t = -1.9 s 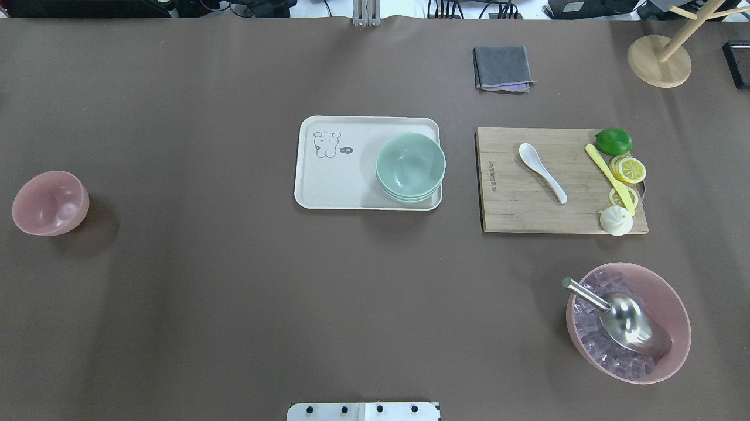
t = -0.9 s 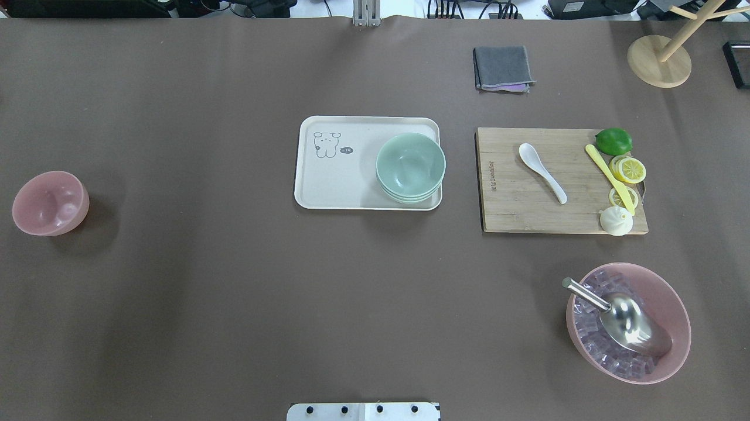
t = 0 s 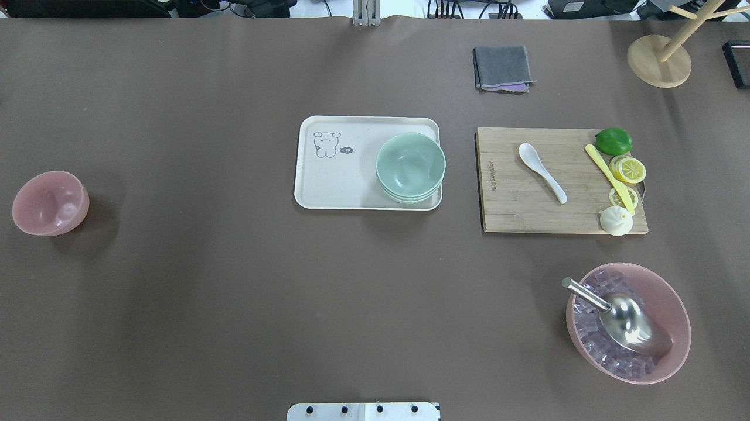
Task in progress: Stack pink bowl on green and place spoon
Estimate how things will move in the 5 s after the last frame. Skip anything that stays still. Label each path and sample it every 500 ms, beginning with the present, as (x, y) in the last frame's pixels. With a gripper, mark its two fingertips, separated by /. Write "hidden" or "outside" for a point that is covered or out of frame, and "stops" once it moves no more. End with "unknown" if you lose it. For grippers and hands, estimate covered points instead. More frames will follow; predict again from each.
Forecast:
small pink bowl: (50, 203) (50, 203) (50, 203) (50, 203) (49, 204) (51, 206) (82, 178) (179, 144) (258, 137) (320, 143) (383, 148)
robot's left gripper: outside outside outside/(6, 150) outside/(12, 193) outside/(9, 203) (7, 196)/(8, 196) (36, 176)/(37, 176) (131, 138)/(133, 138) (241, 142)/(243, 141) (303, 146)/(305, 146) (355, 159)/(356, 158)
robot's right gripper: outside (713, 164)/outside (664, 166)/(707, 160) (659, 165)/(701, 160) stops

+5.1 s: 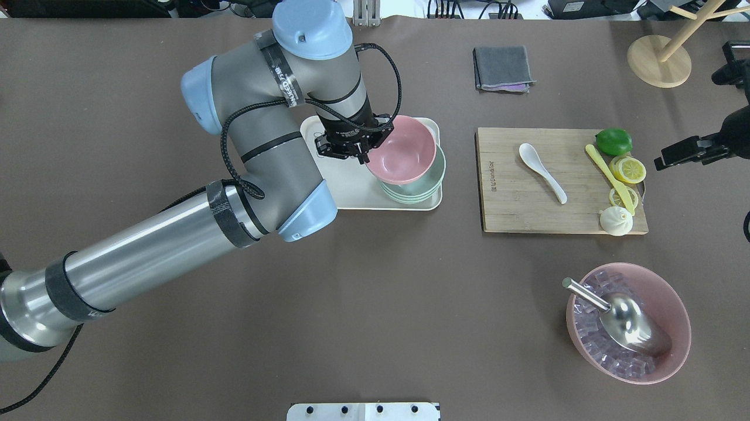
small pink bowl: (401, 150) (404, 154) (408, 159) stops
robot's left gripper: (361, 162)/(363, 162) (368, 171)/(370, 170) (372, 176)/(373, 176) (375, 177)/(377, 177) (347, 169)/(371, 164) (170, 120)/(220, 126) outside outside outside stops
robot's right gripper: (658, 165)/(700, 159) (657, 165)/(700, 159) (657, 165)/(700, 159) (656, 163)/(698, 157) (647, 158)/(689, 151) (612, 164)/(650, 151) (572, 196)/(607, 175) (544, 200)/(572, 182) (544, 192)/(564, 179) (547, 192)/(563, 182) (550, 190)/(560, 184)

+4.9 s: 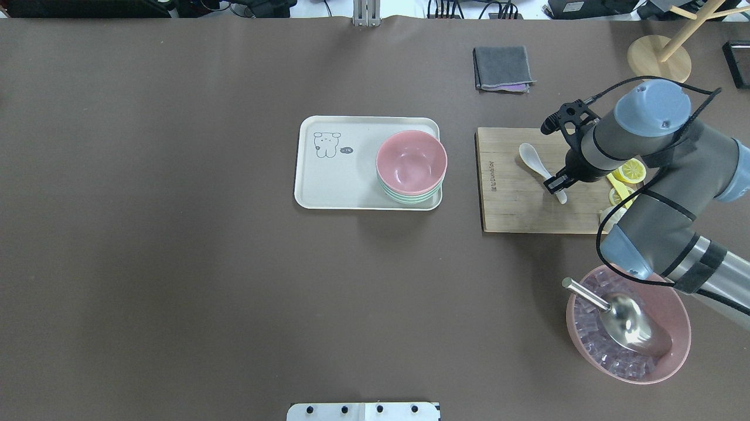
white spoon: (541, 171) (541, 170) (527, 147) (488, 128) (429, 132) (410, 152) (410, 170) (411, 176) stops
robot's right gripper: (549, 190)/(560, 183) (551, 188)/(558, 184) (542, 170)/(549, 166) (495, 148)/(504, 145) (425, 162)/(435, 160) (409, 177)/(419, 175) (405, 185)/(433, 179) (423, 151)/(470, 145) (500, 110)/(549, 107) (626, 92)/(678, 86) outside

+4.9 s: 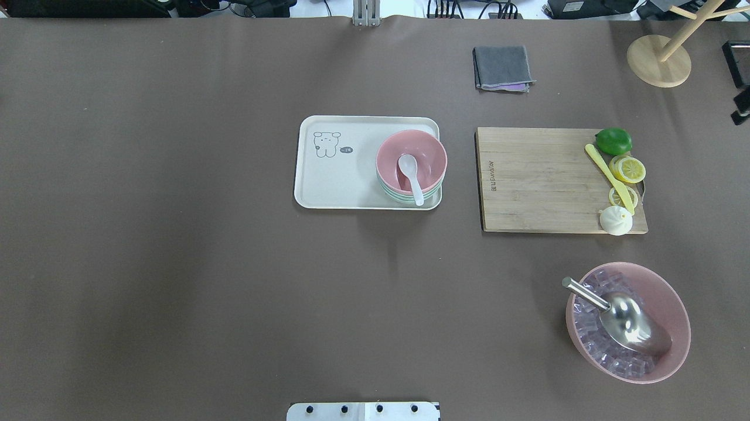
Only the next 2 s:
robot's right gripper: (734, 121)/outside outside outside outside outside

